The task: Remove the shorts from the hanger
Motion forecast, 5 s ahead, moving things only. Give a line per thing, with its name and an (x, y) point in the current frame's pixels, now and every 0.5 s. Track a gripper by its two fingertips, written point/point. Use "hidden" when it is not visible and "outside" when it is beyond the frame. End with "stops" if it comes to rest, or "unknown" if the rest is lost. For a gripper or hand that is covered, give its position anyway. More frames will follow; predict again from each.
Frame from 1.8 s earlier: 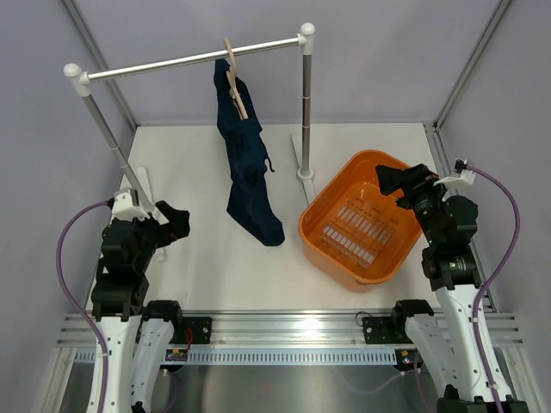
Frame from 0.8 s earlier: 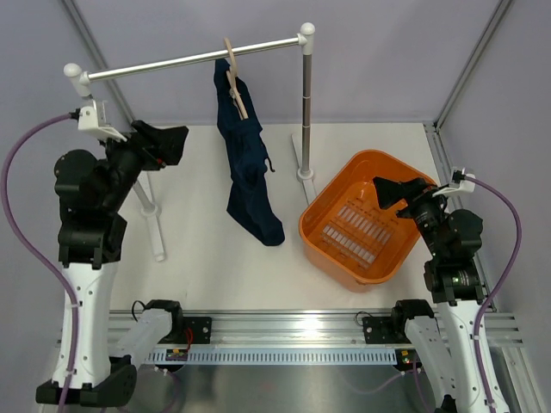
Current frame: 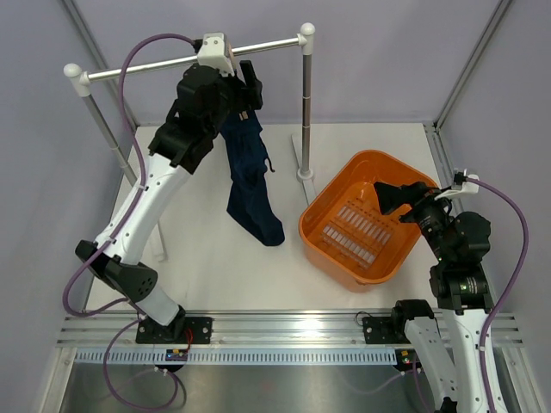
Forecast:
navy blue shorts: (248, 163) (249, 164) (248, 164) (236, 153) (228, 186) (235, 221) (240, 238) (237, 243) (235, 244) (233, 250) (240, 258)
beige clothes hanger: (235, 90) (236, 92) (237, 99) (225, 100) (231, 142) (244, 179) (249, 193) (242, 197) (231, 202) (224, 200) (222, 193)
robot's left gripper: (228, 85)/(258, 83) (226, 85)/(253, 84) (235, 88)/(237, 88) (221, 81)/(222, 81) (224, 110)/(225, 110) (260, 172)/(261, 172) (260, 178)/(261, 178) (248, 187)/(249, 188) (236, 198)/(237, 199) (220, 196)/(221, 196) (220, 184)/(220, 184)
robot's right gripper: (377, 182)/(402, 185) (376, 185)/(401, 187) (376, 185)/(402, 187) (376, 185)/(401, 187) (367, 181)/(390, 179) (312, 189)/(330, 178) (278, 188)/(296, 180) (287, 170)/(287, 170) (296, 144)/(296, 144) (289, 158)/(289, 158) (261, 190)/(261, 190)

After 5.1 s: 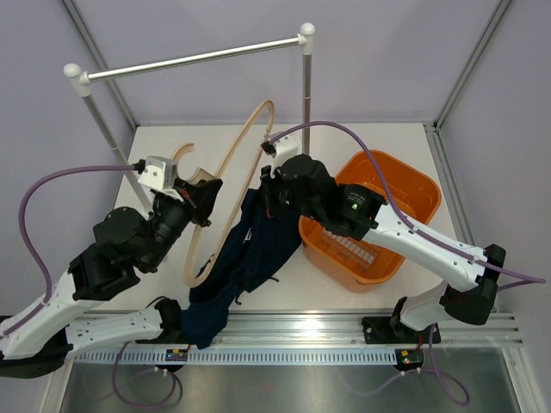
navy blue shorts: (244, 260) (252, 256) (391, 148) (400, 167) (353, 206) (351, 225) stops
beige clothes hanger: (223, 190) (190, 181) (182, 196) (182, 200) (183, 203) (185, 180) (193, 143) (185, 124) (179, 118) stops
robot's left gripper: (219, 179)/(220, 179) (186, 172)/(187, 172) (178, 184)/(179, 184) (179, 188)/(180, 188) (183, 186)/(184, 187) (187, 158)/(188, 159) (195, 113)/(196, 113) (182, 99)/(183, 99) (172, 99)/(174, 99) (163, 111)/(190, 106) (161, 127)/(194, 125)
robot's right gripper: (256, 195)/(256, 195) (272, 155)/(272, 155) (489, 59)/(489, 59) (404, 81)/(404, 81) (374, 151)/(374, 151) (352, 192)/(376, 195) (346, 187)/(372, 190) (346, 184)/(373, 185) (344, 185)/(371, 186) (345, 185)/(372, 186) (343, 191)/(372, 191)

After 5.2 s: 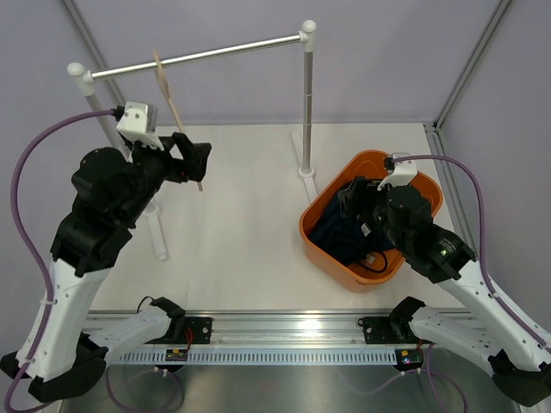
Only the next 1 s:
robot's left gripper: (176, 138)/(209, 143) (230, 183)/(256, 200) (228, 195)/(254, 212)

